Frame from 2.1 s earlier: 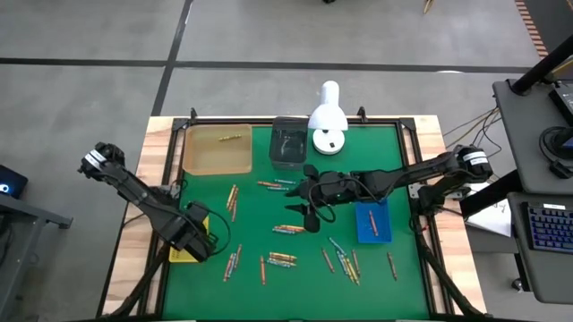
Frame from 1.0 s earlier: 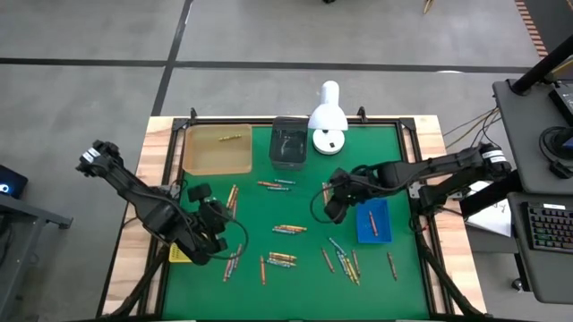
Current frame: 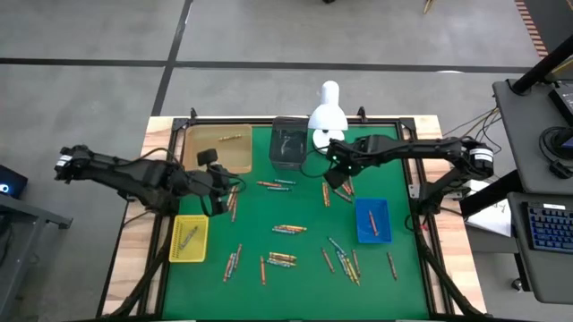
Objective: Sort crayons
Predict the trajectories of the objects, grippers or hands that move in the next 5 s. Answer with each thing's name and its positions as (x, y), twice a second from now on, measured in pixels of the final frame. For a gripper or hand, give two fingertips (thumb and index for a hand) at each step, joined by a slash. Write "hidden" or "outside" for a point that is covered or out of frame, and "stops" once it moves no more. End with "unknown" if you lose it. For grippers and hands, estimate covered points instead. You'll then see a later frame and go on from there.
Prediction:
robot's left gripper: (238, 177)/(239, 182) (237, 178)/(239, 182) (244, 179)/(245, 183) (248, 180)/(250, 184) (252, 184)/(253, 189) (262, 192)/(263, 197) (272, 196)/(273, 203) (275, 191)/(275, 198) stops
robot's right gripper: (339, 174)/(343, 171) (346, 181)/(350, 178) (338, 182)/(342, 178) (331, 191)/(335, 186) (325, 191)/(329, 186) (322, 195)/(326, 190) stops

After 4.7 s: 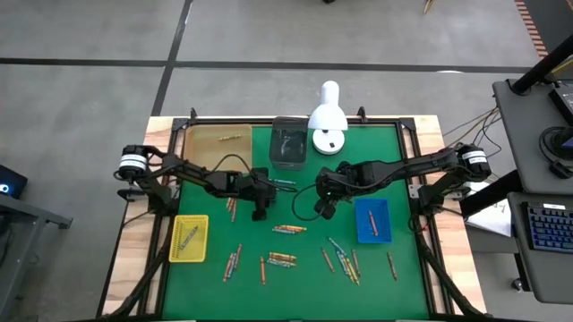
robot's left gripper: (275, 195)/(275, 201) (274, 186)/(274, 192) (273, 190)/(273, 196) (272, 193)/(272, 195) (272, 197)/(272, 197) (269, 200)/(269, 200) (198, 219)/(198, 219) (179, 234)/(179, 234) (177, 230)/(181, 235) (206, 221)/(208, 226) (234, 207)/(235, 212)
robot's right gripper: (322, 195)/(325, 189) (321, 194)/(324, 189) (321, 194)/(324, 189) (321, 194)/(324, 189) (321, 195)/(324, 190) (319, 200)/(322, 194) (316, 200)/(319, 194) (316, 200)/(319, 194) (316, 200)/(319, 194) (316, 200)/(318, 194) (302, 198)/(304, 192)

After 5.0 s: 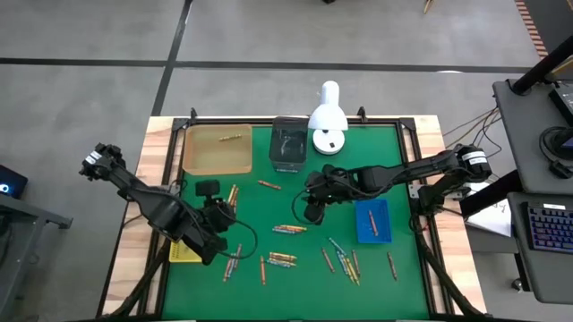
robot's left gripper: (234, 207)/(235, 212) (232, 198)/(233, 204) (226, 183)/(228, 188) (225, 180)/(227, 185) (225, 179)/(227, 184) (225, 179)/(227, 184) (225, 179)/(227, 184) (226, 179)/(228, 185) stops
robot's right gripper: (302, 198)/(304, 192) (293, 192)/(295, 187) (285, 189)/(287, 183) (273, 190)/(276, 184) (266, 187)/(268, 182) (271, 189)/(273, 183) (274, 192)/(275, 188) (276, 194)/(276, 194) (295, 196)/(296, 196) (346, 207)/(346, 207) (374, 221)/(374, 221)

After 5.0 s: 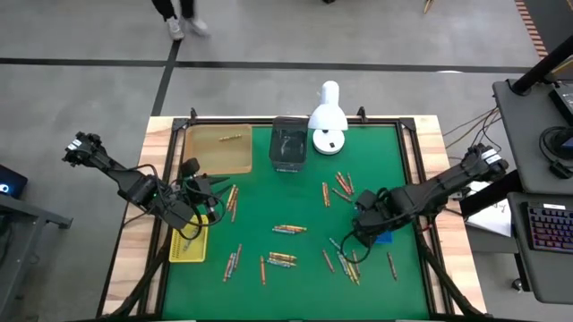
hand on the left: outside outside outside (299, 32)/(296, 42) (340, 37)/(336, 51) outside (512, 4)/(515, 13) (555, 18)/(561, 28) (552, 15)/(557, 25) (549, 11)/(553, 22) outside
robot's left gripper: (230, 179)/(232, 184) (230, 179)/(232, 184) (230, 179)/(232, 184) (230, 179)/(232, 184) (230, 179)/(232, 184) (230, 179)/(232, 184) (231, 179)/(233, 185) (233, 181)/(235, 186) (239, 189)/(241, 194) (245, 208)/(246, 213) (241, 209)/(244, 212)
robot's right gripper: (374, 221)/(374, 221) (383, 221)/(383, 221) (378, 221)/(378, 221) (369, 219)/(370, 219) (368, 217)/(368, 217) (366, 218)/(371, 215) (352, 211)/(357, 206) (334, 199)/(336, 196) (321, 192)/(321, 191) (320, 185)/(320, 185) (316, 184)/(316, 183)

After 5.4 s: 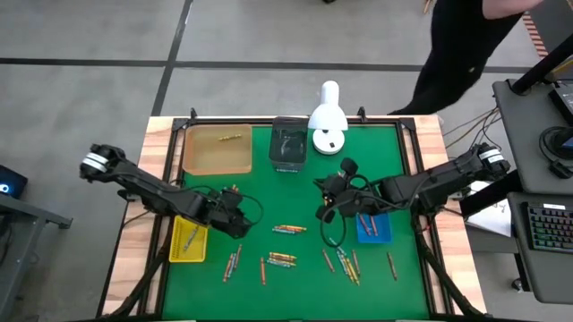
robot's left gripper: (240, 211)/(243, 213) (233, 210)/(237, 213) (233, 211)/(237, 214) (235, 213)/(238, 215) (238, 216)/(238, 216) (261, 207)/(261, 207) (270, 223)/(270, 223) (261, 216)/(261, 216) (261, 208)/(261, 208) (261, 204)/(261, 207) (254, 179)/(256, 188)
robot's right gripper: (314, 181)/(314, 180) (314, 175)/(315, 175) (314, 175)/(314, 175) (314, 175)/(314, 175) (314, 175)/(314, 175) (309, 181)/(309, 180) (277, 196)/(277, 196) (272, 207)/(272, 204) (259, 215)/(260, 202) (258, 205)/(258, 204) (261, 175)/(261, 175)

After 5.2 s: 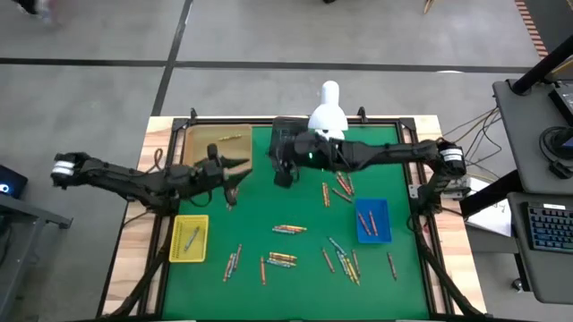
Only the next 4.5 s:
robot's left gripper: (249, 159)/(252, 167) (239, 125)/(241, 128) (234, 118)/(237, 121) (235, 120)/(237, 123) (243, 132)/(245, 136) (251, 147)/(251, 151) (250, 145)/(251, 149) stops
robot's right gripper: (268, 149)/(268, 148) (277, 128)/(278, 128) (277, 131)/(277, 131) (281, 145)/(282, 143) (278, 152)/(280, 147) (276, 163)/(277, 161) (271, 148)/(271, 148) stops

